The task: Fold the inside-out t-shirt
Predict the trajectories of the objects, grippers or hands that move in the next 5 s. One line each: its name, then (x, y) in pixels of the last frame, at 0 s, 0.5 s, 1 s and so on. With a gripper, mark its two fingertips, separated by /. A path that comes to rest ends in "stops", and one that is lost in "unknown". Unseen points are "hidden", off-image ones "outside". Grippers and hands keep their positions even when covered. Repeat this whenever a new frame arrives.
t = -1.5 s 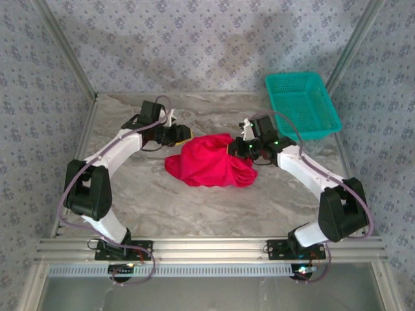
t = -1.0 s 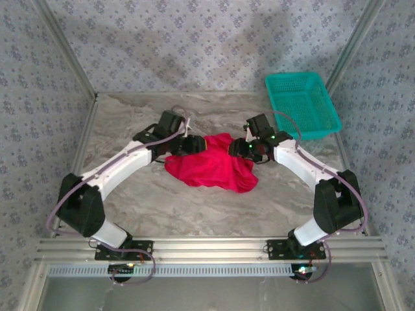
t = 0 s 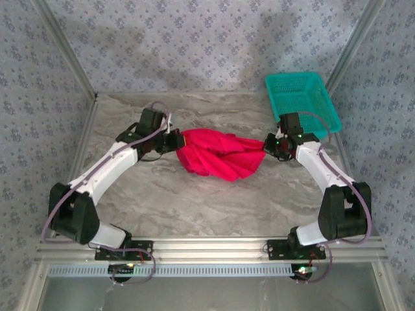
red t-shirt: (220, 154) (219, 157) (218, 161) (219, 162) (221, 160) (216, 164) (216, 164) (212, 155) (209, 148) (212, 154) (213, 154)
robot's left gripper: (184, 143)/(184, 143) (198, 156)/(198, 156) (197, 153)/(197, 153) (188, 146)/(188, 146) (192, 135)/(192, 135) (199, 141)/(199, 141) (195, 139)/(195, 139) (177, 132)/(177, 132) (172, 131)/(172, 131) (189, 139)/(198, 140) (210, 153)/(226, 160)
robot's right gripper: (266, 149)/(266, 149) (243, 156)/(252, 158) (219, 167)/(231, 166) (225, 146)/(225, 146) (243, 130)/(243, 130) (238, 138)/(246, 139) (218, 149)/(229, 149) (220, 131)/(220, 131) (250, 123)/(250, 123) (246, 131)/(246, 131) (247, 131)/(247, 131)

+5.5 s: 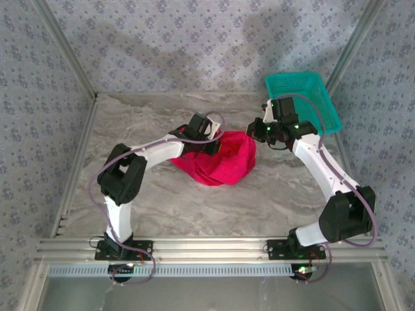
red t-shirt: (213, 155) (214, 152) (214, 152) (215, 154) (215, 155) (219, 135) (202, 120) (191, 146) (193, 163) stops
robot's left gripper: (219, 147)/(219, 147) (214, 107)/(214, 107) (228, 125)/(228, 125) (223, 119)/(223, 119) (173, 147)/(185, 139) (189, 138)/(189, 138) (161, 76)/(161, 76) (160, 176)/(165, 174) (188, 160)/(202, 160) (205, 169)/(220, 178) (209, 175)/(212, 178)
robot's right gripper: (248, 132)/(248, 132) (250, 134)/(250, 134) (253, 140)/(266, 144) (227, 144)/(231, 145) (243, 137)/(243, 137) (258, 127)/(258, 127) (267, 85)/(267, 85) (250, 178)/(257, 180) (246, 165)/(255, 167) (248, 173)/(253, 174) (248, 174)/(250, 175)

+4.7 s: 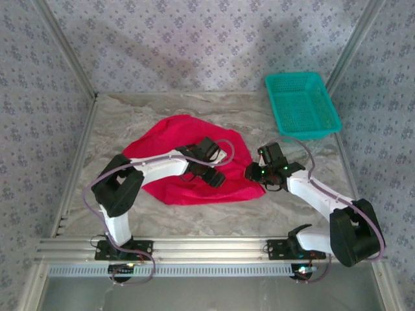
robot's left gripper: (205, 169)/(219, 180) (211, 172)/(211, 172) (212, 162)/(213, 163) (211, 165)/(211, 165) (215, 159)/(215, 159) (201, 165)/(217, 172) (207, 163)/(222, 170) (211, 168)/(218, 172) (208, 164)/(209, 165) (203, 167)/(216, 175) (204, 174)/(214, 180)
robot's right gripper: (247, 174)/(252, 175) (240, 178)/(241, 178) (240, 179)/(240, 179) (241, 177)/(245, 178) (235, 163)/(238, 164) (237, 154)/(237, 154) (235, 155)/(235, 155) (236, 155)/(236, 155) (237, 155)/(237, 155) (241, 154)/(241, 154) (241, 154)/(241, 154)

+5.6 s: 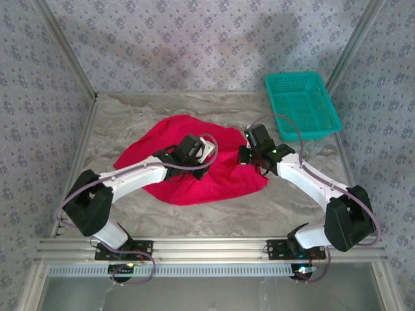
robot's left gripper: (206, 167)/(206, 167) (206, 151)/(206, 151) (214, 165)/(214, 165) (216, 163)/(216, 163) (213, 168)/(213, 168) (201, 155)/(201, 155) (194, 153)/(211, 158) (207, 156)/(219, 166) (222, 159)/(225, 162) (222, 147)/(222, 147) (216, 150)/(221, 154)
robot's right gripper: (243, 154)/(243, 154) (253, 145)/(253, 145) (240, 146)/(248, 147) (228, 161)/(231, 161) (224, 156)/(229, 158) (227, 143)/(227, 143) (237, 160)/(237, 160) (236, 157)/(236, 157) (237, 157)/(237, 157) (248, 155)/(248, 155) (246, 151)/(246, 151)

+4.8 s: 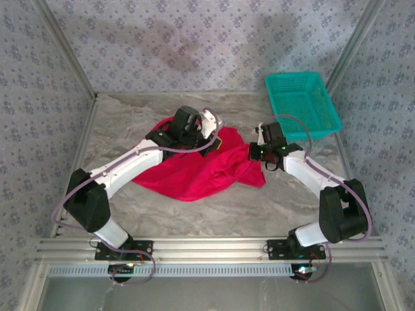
robot's left gripper: (221, 142)/(221, 142) (218, 158)/(226, 165) (224, 166)/(224, 167) (220, 161)/(225, 167) (225, 164)/(225, 164) (217, 136)/(217, 136) (217, 147)/(217, 147) (217, 149)/(217, 149) (209, 148)/(209, 148) (196, 127)/(196, 127) (198, 134)/(198, 134)
robot's right gripper: (251, 151)/(251, 151) (245, 153)/(245, 153) (246, 153)/(246, 153) (244, 154)/(244, 154) (243, 154)/(243, 154) (244, 150)/(244, 150) (240, 154)/(245, 155) (220, 166)/(228, 168) (219, 161)/(219, 161) (226, 132)/(226, 132) (207, 151)/(214, 151)

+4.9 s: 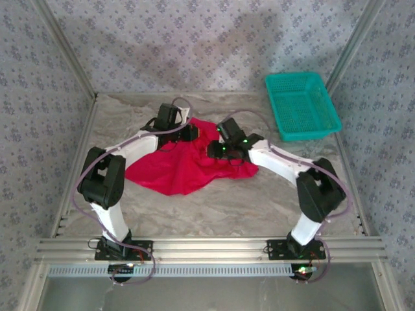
robot's left gripper: (198, 133)/(198, 133) (196, 135)/(196, 135) (196, 135)/(196, 135) (207, 129)/(207, 129) (217, 151)/(225, 158) (212, 154)/(215, 158) (214, 142)/(214, 142) (211, 145)/(211, 145) (214, 143)/(214, 143) (209, 141)/(209, 141) (206, 138)/(206, 138)
robot's right gripper: (210, 152)/(217, 152) (202, 144)/(208, 144) (208, 137)/(208, 137) (238, 143)/(238, 143) (236, 148)/(236, 148) (234, 144)/(234, 144) (239, 144)/(239, 144) (238, 141)/(239, 141) (213, 162)/(228, 160) (224, 151)/(224, 151) (234, 143)/(235, 143)

